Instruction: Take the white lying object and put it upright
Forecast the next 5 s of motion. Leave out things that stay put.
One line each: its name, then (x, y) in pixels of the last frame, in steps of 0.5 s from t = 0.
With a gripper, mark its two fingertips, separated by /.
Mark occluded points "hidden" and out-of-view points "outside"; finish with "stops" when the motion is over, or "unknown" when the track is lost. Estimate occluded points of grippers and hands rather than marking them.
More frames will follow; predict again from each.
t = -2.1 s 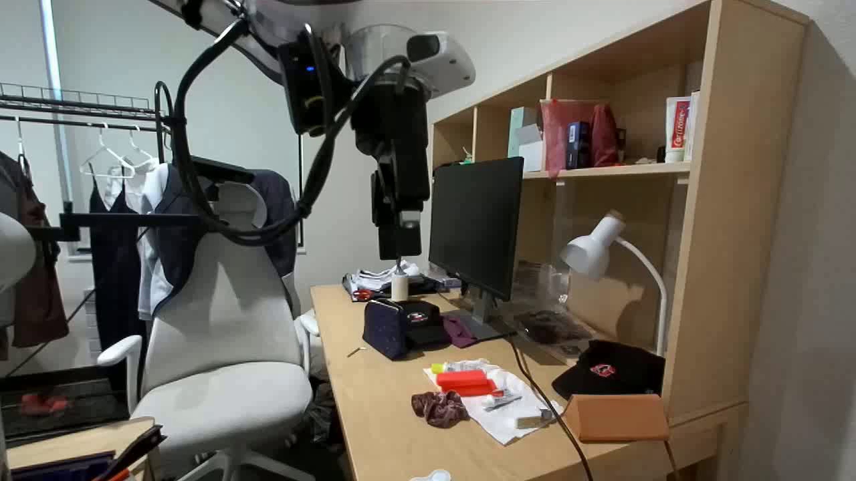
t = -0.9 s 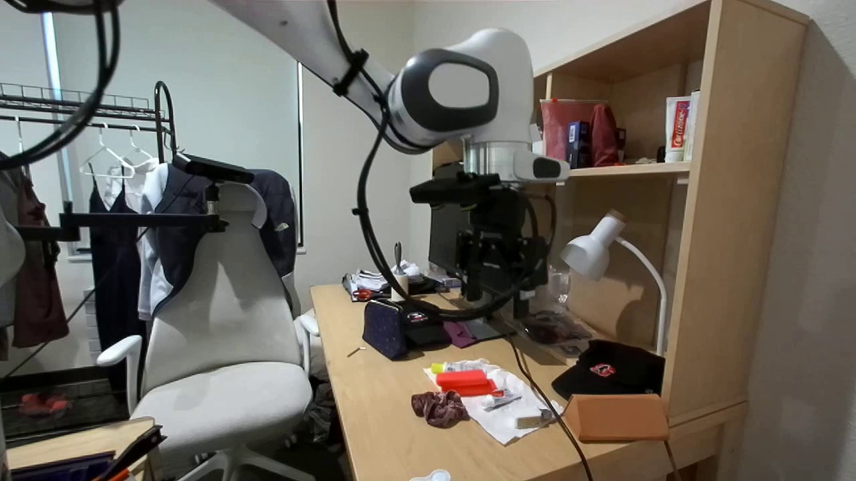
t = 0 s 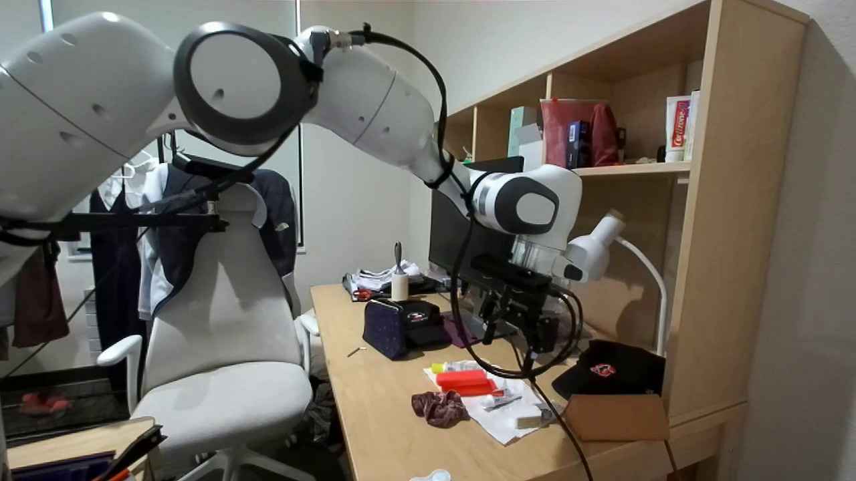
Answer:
small white box: (534, 418) (534, 418) (534, 418) (534, 418) (534, 418) (534, 418) (526, 412) (521, 407) (517, 406) stops
gripper: (525, 369)/(489, 346) (531, 368)/(495, 345) (523, 386)/(489, 361) (527, 408)/(497, 376) (519, 427)/(492, 393) (524, 424)/(503, 398) (518, 419)/(510, 410) (517, 418)/(513, 413) (520, 425)/(502, 404) (525, 421)/(498, 390) (522, 414)/(495, 384)

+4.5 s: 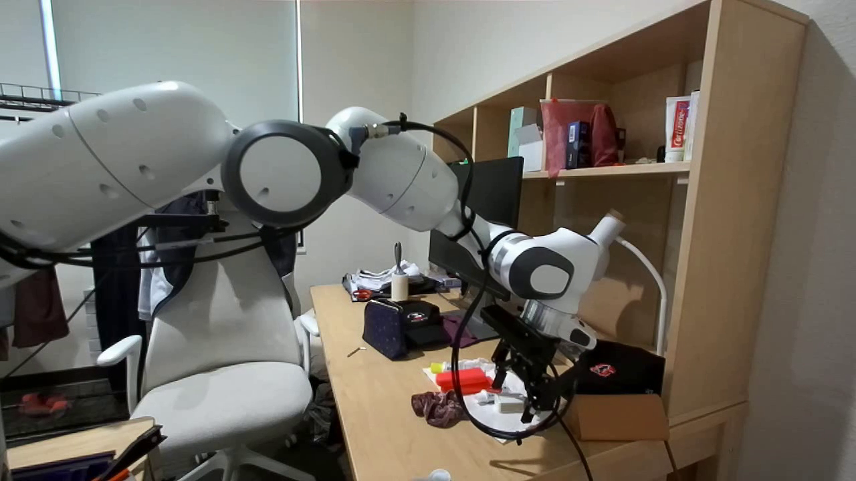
small white box: (512, 404) (512, 404) (510, 404) (511, 404) (524, 407) (541, 413) (543, 415) (550, 421) (566, 433) (560, 437) (551, 433)
orange triangular case: (617, 417) (617, 417) (617, 417) (617, 417) (617, 417) (617, 417) (617, 417) (620, 419) (633, 429) stops
gripper: (524, 422)/(498, 391) (523, 415)/(495, 385) (512, 413)/(495, 394) (511, 411)/(500, 399) (527, 403)/(516, 392) (535, 402)/(523, 391) (544, 424)/(532, 412) (553, 425)/(541, 413) (571, 441)/(559, 428) (569, 444)/(555, 433) (559, 438)/(544, 429)

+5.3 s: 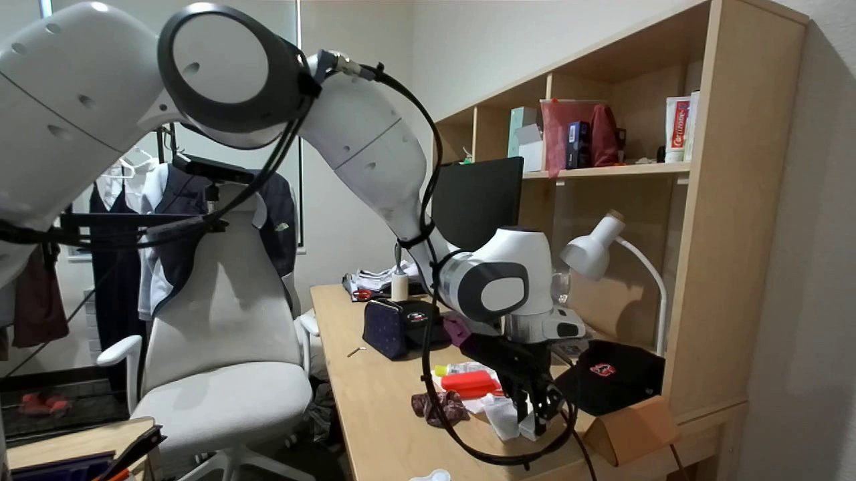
small white box: (531, 426) (491, 440) (484, 443) (486, 436) (490, 420) (487, 411) (497, 419) (501, 425) stops
gripper: (541, 433)/(526, 424) (497, 449)/(481, 438) (481, 462)/(464, 450) (496, 442)/(479, 435) (494, 418)/(480, 412) (488, 414)/(477, 405) (497, 427)/(487, 415) (504, 431)/(494, 420) (499, 441)/(481, 421) (498, 442)/(471, 415) (486, 450)/(457, 424)

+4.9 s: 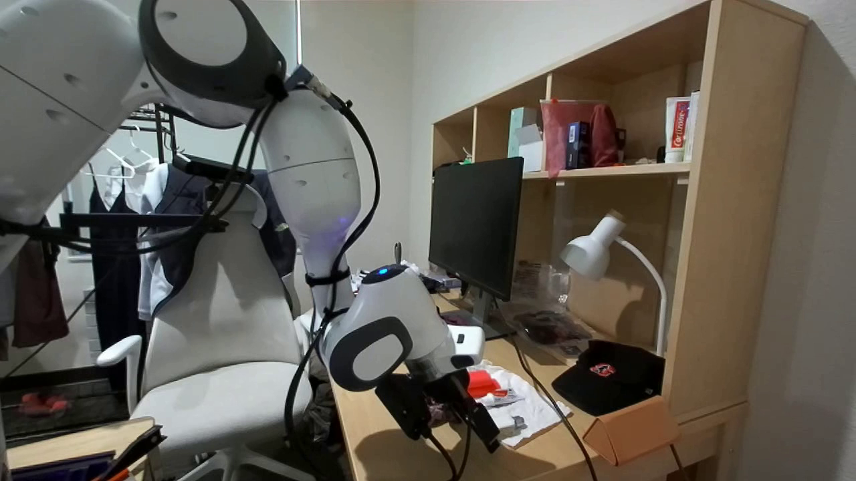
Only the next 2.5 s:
gripper: (493, 447)/(464, 420) (478, 452)/(445, 428) (464, 455)/(428, 432) (411, 475)/(376, 441) (441, 406)/(403, 375) (481, 397)/(441, 363)

